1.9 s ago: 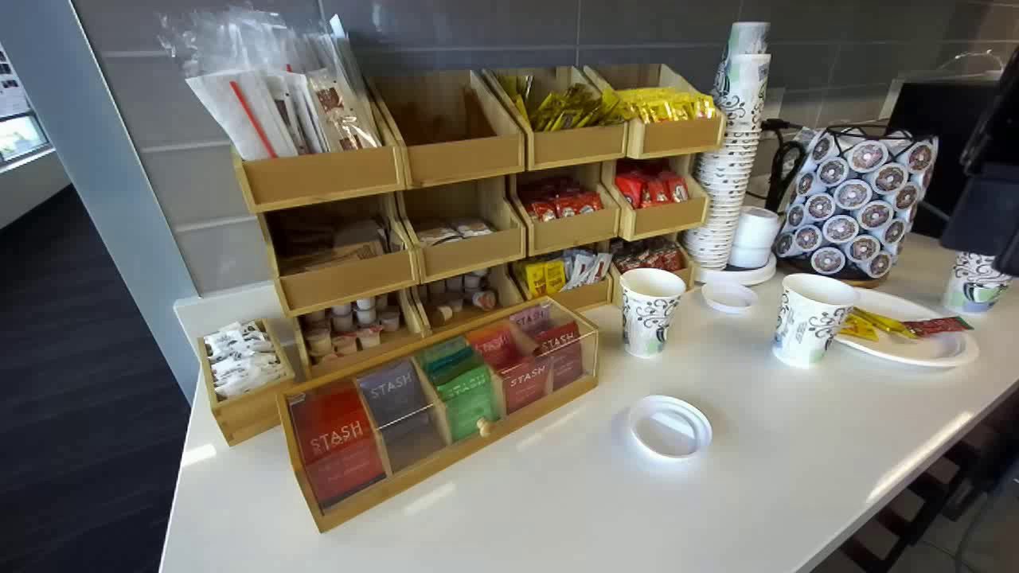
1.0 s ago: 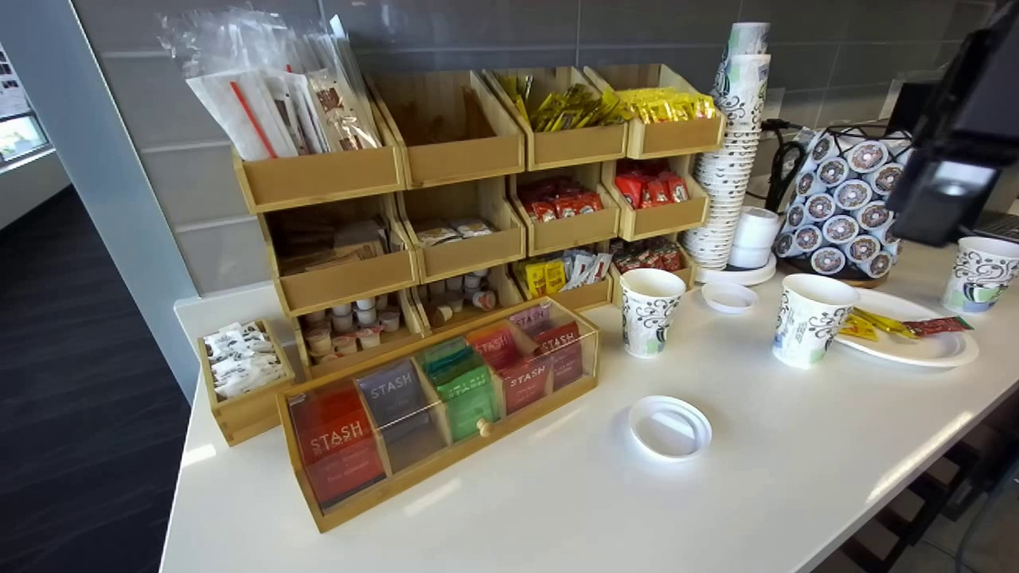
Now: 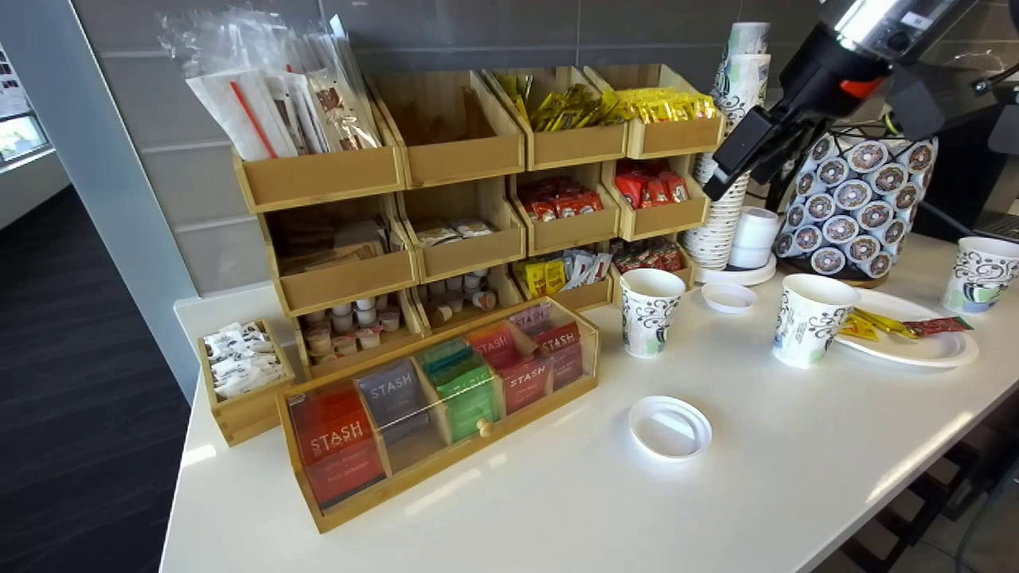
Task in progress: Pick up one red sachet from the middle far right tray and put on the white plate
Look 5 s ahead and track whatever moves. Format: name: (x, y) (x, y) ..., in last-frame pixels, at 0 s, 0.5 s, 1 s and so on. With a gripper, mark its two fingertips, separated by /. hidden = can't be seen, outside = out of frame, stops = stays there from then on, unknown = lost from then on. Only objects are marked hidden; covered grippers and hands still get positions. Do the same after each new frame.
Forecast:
gripper: (755, 179)/(712, 195) (737, 196)/(696, 211) (728, 186)/(687, 199) (699, 177)/(659, 185) (679, 183)/(640, 189) (651, 195)/(627, 199) (635, 200)/(617, 204) (638, 192)/(623, 195) (627, 190)/(626, 190) (628, 187)/(628, 187) (642, 185)/(642, 185)

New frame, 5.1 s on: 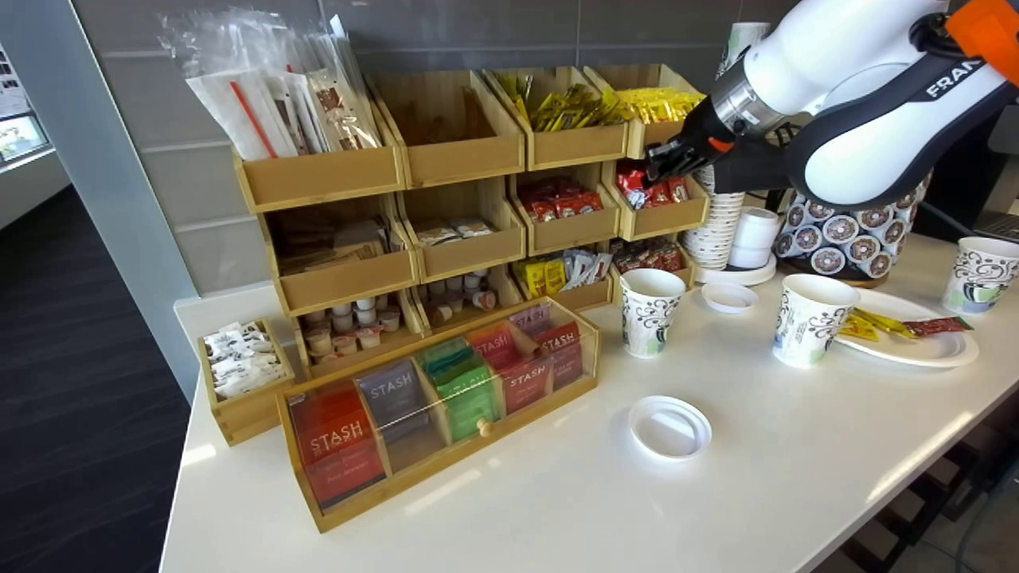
red sachet: (635, 186) (641, 189) (647, 189) (655, 186) (660, 186) (671, 183) (709, 181) (779, 169) (814, 155) (827, 164) (853, 183)
gripper: (644, 185)/(644, 185) (660, 185)/(659, 185) (666, 179)/(666, 179) (666, 168)/(665, 168) (672, 169)/(672, 169) (676, 166)/(675, 165) (713, 162)/(712, 162) (793, 147)/(793, 147) (828, 127)/(828, 127) (827, 129)/(827, 129) (851, 149)/(850, 149)

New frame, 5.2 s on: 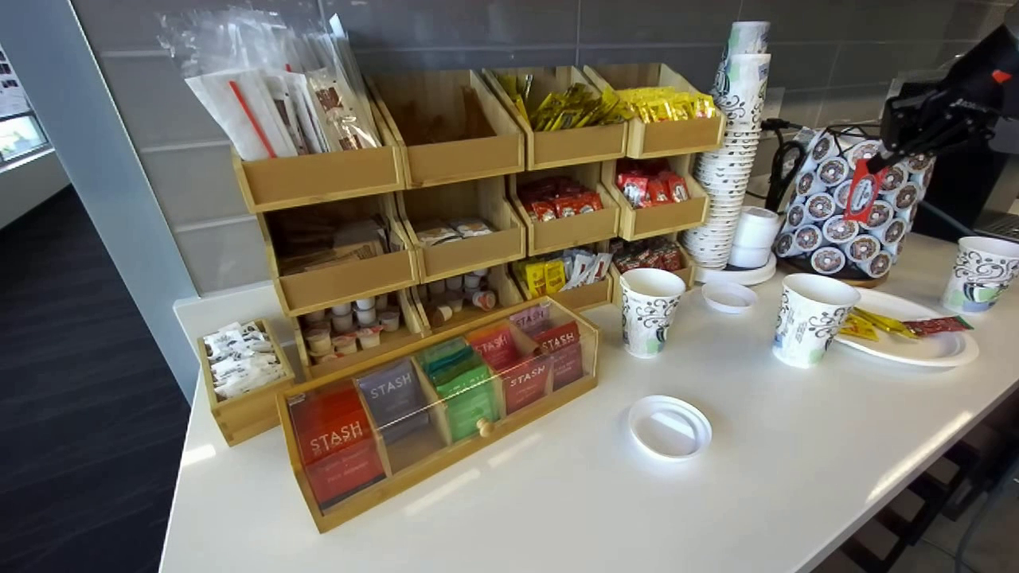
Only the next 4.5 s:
red sachet: (863, 191) (909, 247) (947, 277) (938, 279) (925, 284) (913, 295) (897, 314) (887, 324) stops
gripper: (872, 171)/(872, 171) (918, 228)/(918, 228) (955, 257)/(954, 257) (944, 259)/(943, 259) (928, 262)/(927, 262) (923, 273)/(920, 274) (928, 286)/(885, 293) (928, 293)/(860, 299) (941, 321)/(870, 319) (928, 261)/(860, 254)

